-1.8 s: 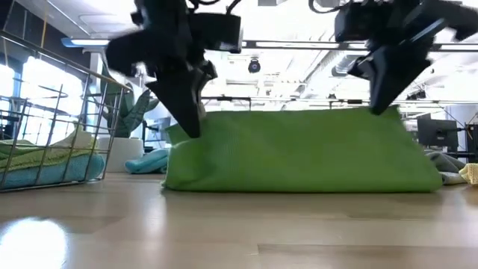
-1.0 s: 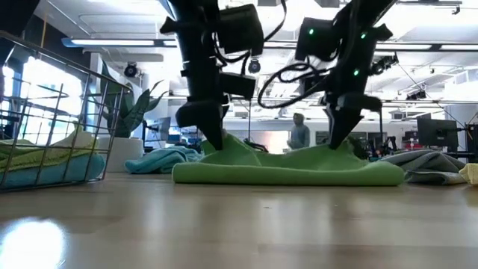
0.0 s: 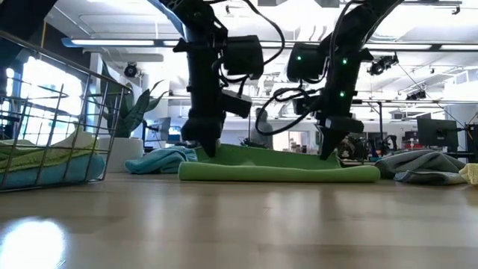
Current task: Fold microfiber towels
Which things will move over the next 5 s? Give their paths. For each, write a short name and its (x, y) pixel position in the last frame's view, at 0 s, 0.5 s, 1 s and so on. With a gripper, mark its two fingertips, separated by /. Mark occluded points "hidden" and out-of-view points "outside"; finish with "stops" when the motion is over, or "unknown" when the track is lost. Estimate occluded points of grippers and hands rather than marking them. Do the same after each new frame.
green microfiber towel: (278, 166) (275, 160) (273, 160) (277, 167) (279, 171) (281, 172) (288, 176) (288, 176) (288, 176) (294, 174) (301, 173)
robot's left gripper: (212, 154)/(212, 154) (211, 143)/(211, 143) (218, 141)/(218, 141) (218, 138)/(218, 140) (218, 145)/(220, 150) (212, 180)/(215, 183) (229, 165)/(233, 168) (217, 160)/(219, 165) (206, 176)/(207, 182) stops
robot's right gripper: (322, 159)/(322, 159) (316, 145)/(316, 145) (315, 147)/(315, 147) (309, 147)/(309, 144) (315, 159)/(314, 160) (333, 182)/(331, 181) (329, 145)/(329, 146) (347, 157)/(350, 161) (338, 176)/(347, 181) (335, 173)/(340, 180) (349, 182)/(349, 182)

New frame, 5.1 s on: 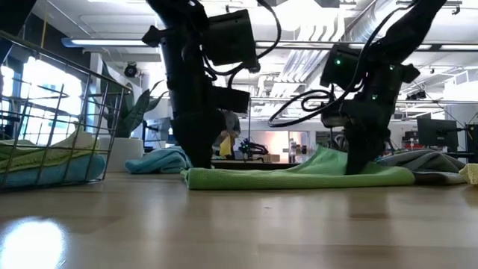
green microfiber towel: (302, 173) (335, 160) (322, 161) (309, 161) (297, 162) (287, 163) (281, 170) (279, 174) stops
robot's left gripper: (207, 173)/(208, 179) (210, 134)/(213, 135) (203, 85)/(201, 81) (192, 62)/(190, 53) (155, 60)/(145, 51) (151, 61)/(141, 57) (150, 61)/(142, 56) (170, 82)/(167, 82) (223, 100)/(228, 95) (217, 137)/(231, 130) (230, 148)/(243, 141)
robot's right gripper: (352, 181)/(352, 182) (359, 148)/(359, 148) (336, 144)/(336, 144) (294, 150)/(294, 150) (273, 147)/(273, 147) (253, 139)/(264, 141) (277, 117)/(284, 115) (354, 133)/(354, 125) (321, 124)/(324, 132) (315, 136)/(316, 142) (314, 134)/(318, 143)

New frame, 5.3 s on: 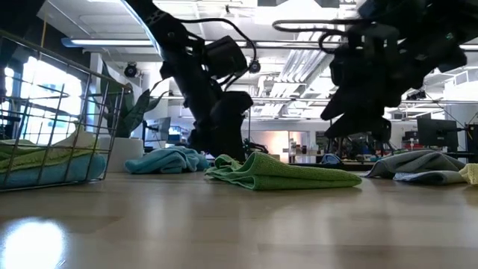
green microfiber towel: (279, 174) (282, 175) (284, 176) (284, 177) (284, 177) (290, 178) (299, 179) (309, 180) (316, 181) (267, 176) (180, 128)
robot's left gripper: (232, 165)/(244, 160) (223, 176)/(231, 174) (221, 176)/(234, 166) (210, 170)/(225, 168) (215, 170)/(230, 166) (215, 169)/(232, 165) (217, 177)/(243, 168) (243, 180)/(271, 164) (257, 189)/(265, 184) (238, 166)/(239, 165) (172, 81)/(172, 81)
robot's right gripper: (321, 120)/(324, 136) (328, 167)/(333, 180) (325, 162)/(325, 169) (321, 141)/(324, 150) (330, 141)/(330, 149) stops

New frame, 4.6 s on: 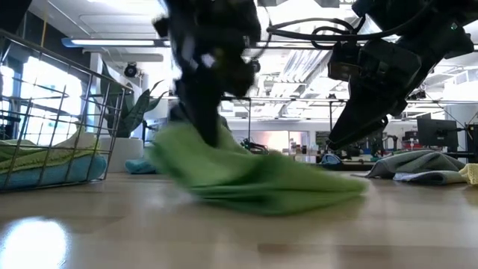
green microfiber towel: (250, 175) (156, 110) (101, 34) hidden hidden hidden (4, 19) (22, 90) (46, 139) stops
robot's left gripper: (215, 150)/(216, 149) (168, 45)/(168, 45) outside outside outside outside outside (20, 52)/(14, 51) (58, 70)/(33, 69) (141, 49)/(145, 51) (190, 105)/(200, 106)

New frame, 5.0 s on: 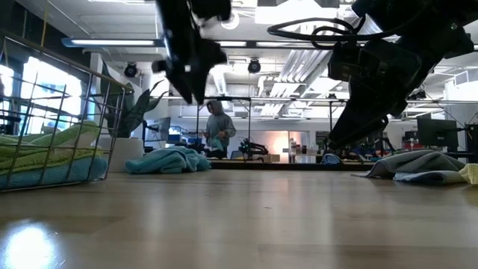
blue microfiber towel: (169, 161) (169, 161) (170, 162) (179, 163) (215, 168) (224, 169) (222, 169) (219, 168) (216, 168) (219, 157) (224, 143)
robot's left gripper: (191, 100)/(200, 101) (177, 141)/(186, 146) (173, 147)/(179, 150) (176, 165)/(179, 166) (245, 154)/(246, 153) (259, 104)/(259, 99) (261, 106)/(262, 94) (255, 123)/(263, 127) (250, 152)/(258, 161) (232, 154)/(239, 163) (232, 138)/(232, 138)
robot's right gripper: (330, 141)/(331, 149) (330, 141)/(330, 149) (330, 141)/(330, 149) (330, 141)/(330, 149) (330, 141)/(330, 149) (328, 140)/(329, 148) (314, 140)/(318, 145) (315, 142)/(317, 145) (317, 144)/(319, 146) (315, 143)/(318, 144) (313, 141)/(313, 139)

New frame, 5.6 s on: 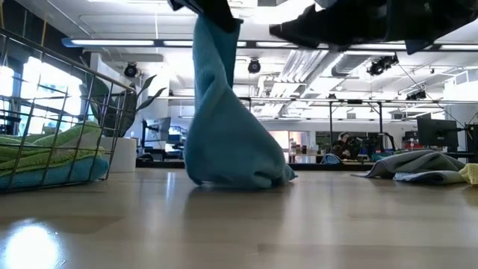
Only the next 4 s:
blue microfiber towel: (230, 126) (232, 119) (226, 110) (208, 97) (190, 84) (184, 81) (219, 99) (260, 105) (252, 93)
robot's left gripper: (235, 34)/(235, 34) outside outside outside outside outside outside outside (214, 11)/(214, 11)
robot's right gripper: (280, 28)/(270, 32) (250, 25)/(243, 29) (233, 90)/(231, 88) (239, 108)/(237, 108) (260, 144)/(257, 143) (269, 156)/(269, 155) (317, 127)/(317, 127) (344, 71)/(344, 71) (312, 57)/(312, 57)

